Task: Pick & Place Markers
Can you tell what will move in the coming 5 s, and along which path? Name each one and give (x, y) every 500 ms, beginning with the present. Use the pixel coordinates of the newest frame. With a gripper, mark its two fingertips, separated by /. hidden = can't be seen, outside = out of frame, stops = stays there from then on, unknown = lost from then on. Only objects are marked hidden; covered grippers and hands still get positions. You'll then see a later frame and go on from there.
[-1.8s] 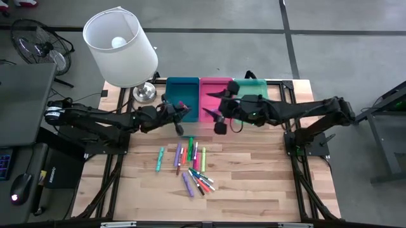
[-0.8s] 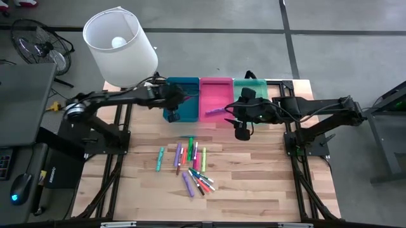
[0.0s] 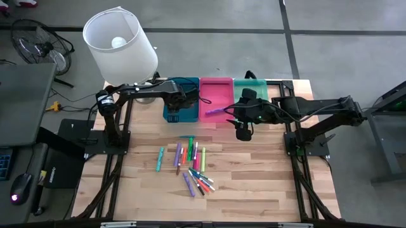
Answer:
robot's left gripper: (173, 105)/(173, 107) (172, 104)/(172, 108) (172, 108)/(173, 110) (163, 128)/(164, 131) (154, 139)/(158, 142) (155, 147)/(163, 151) (154, 153)/(162, 157) (155, 160)/(163, 164) (157, 165)/(159, 165) (160, 161)/(161, 163) (174, 152)/(175, 154)
robot's right gripper: (227, 120)/(229, 108) (227, 122)/(228, 110) (230, 124)/(231, 112) (232, 125)/(234, 113) (233, 126)/(234, 115) (236, 130)/(237, 119) (236, 131)/(236, 119) (237, 133)/(237, 122) (238, 136)/(237, 125) (233, 141)/(233, 130) (221, 149)/(220, 139)

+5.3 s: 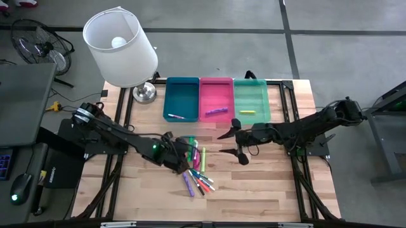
turquoise highlighter: (190, 146) (199, 141) (200, 141) (201, 141) (202, 142) (202, 142) (206, 145) (205, 135) (214, 106) (214, 101) (215, 100)
robot's left gripper: (186, 148)/(187, 150) (196, 141)/(197, 143) (198, 140)/(199, 142) (198, 140)/(198, 143) (198, 141)/(198, 143) (198, 141)/(198, 143) (198, 138)/(200, 147) (185, 132)/(188, 142) (179, 134)/(183, 143) (179, 138)/(183, 147) (177, 141)/(181, 150)
robot's right gripper: (219, 150)/(218, 139) (217, 149)/(215, 137) (211, 146)/(209, 134) (204, 148)/(202, 139) (204, 146)/(202, 140) (204, 145)/(203, 142) (206, 146)/(205, 143) (209, 135)/(208, 132) (213, 108)/(214, 105) (212, 103)/(213, 101) (214, 100)/(215, 98)

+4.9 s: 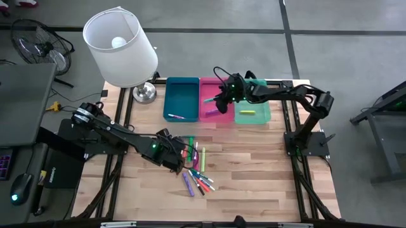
turquoise highlighter: (214, 99) (216, 103) (219, 93) (220, 89) stops
purple highlighter: hidden hidden (178, 155) (178, 155) (178, 155) (173, 154) (170, 153) (170, 153) (170, 153) (171, 153) (190, 139)
robot's left gripper: (177, 141)/(181, 150) (177, 141)/(182, 150) (176, 141)/(181, 150) (170, 146)/(177, 151) (174, 144)/(181, 149) (173, 148)/(180, 153) (167, 149)/(174, 155) (162, 153)/(168, 159) (165, 157)/(168, 159) (171, 152)/(172, 154) (189, 140)/(190, 142)
robot's right gripper: (214, 99)/(215, 97) (214, 103)/(218, 98) (216, 103)/(219, 97) (227, 110)/(229, 102) (229, 114)/(232, 106) (231, 115)/(233, 107) (234, 117)/(236, 109) (235, 118)/(237, 110) (234, 122)/(236, 114) (230, 127)/(232, 118) (221, 132)/(221, 122)

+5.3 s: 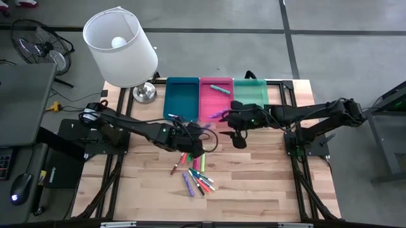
purple highlighter: (201, 130) (212, 127) (213, 128) (214, 130) (217, 127) (224, 110) hidden hidden hidden hidden (219, 109)
robot's left gripper: (199, 131)/(200, 133) (210, 127)/(211, 130) (210, 128)/(211, 130) (210, 128)/(212, 133) (204, 128)/(206, 135) (182, 129)/(185, 136) (179, 132)/(182, 139) (177, 136)/(181, 142) (178, 139)/(182, 145) stops
robot's right gripper: (219, 132)/(219, 122) (214, 133)/(213, 122) (214, 133)/(213, 128) (214, 132)/(214, 130) (218, 129)/(218, 127) (224, 110)/(224, 108) (221, 105)/(221, 102) (219, 100)/(219, 98) (223, 98)/(223, 96) (220, 103)/(220, 98) (219, 100)/(219, 94)

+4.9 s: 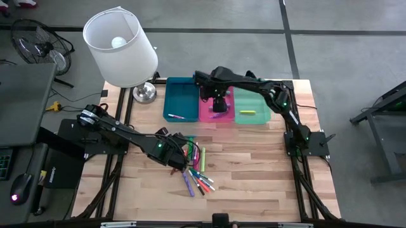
robot's left gripper: (177, 140)/(181, 146) (167, 145)/(172, 150) (172, 155)/(176, 160) (175, 156)/(179, 161) (177, 157)/(182, 162) (175, 158)/(179, 162) (175, 159)/(180, 163) (174, 161)/(179, 165) (172, 162)/(176, 166) (173, 164)/(174, 165) (174, 160)/(175, 161)
robot's right gripper: (220, 101)/(220, 95) (221, 106)/(220, 101) (231, 129)/(229, 122) (233, 139)/(232, 133) (234, 148)/(233, 141) (236, 153)/(235, 147) (238, 157)/(236, 150) stops

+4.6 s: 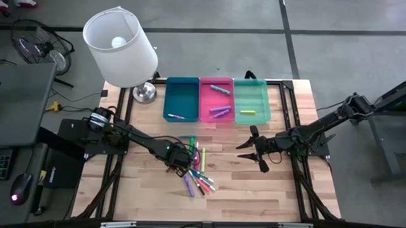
white marker with brown cap: (175, 161) (175, 160) hidden hidden hidden hidden (184, 103) (184, 106) (183, 108) (183, 111) (183, 113)
robot's left gripper: (173, 164)/(174, 164) (173, 159)/(173, 160) (170, 149)/(171, 149) (176, 123)/(176, 124) (176, 107)/(177, 108) (181, 102)/(181, 103) (183, 104)/(183, 105) (181, 107)/(181, 108) (181, 106)/(181, 109) (178, 103)/(178, 106) (180, 116)/(180, 119)
robot's right gripper: (238, 156)/(236, 150) (238, 156)/(236, 150) (237, 155)/(236, 149) (236, 152)/(236, 146) (237, 135)/(238, 128) (236, 129)/(238, 122) (236, 130)/(238, 123) (236, 131)/(237, 125) (236, 131)/(237, 125) (236, 133)/(237, 126) (236, 135)/(237, 128)

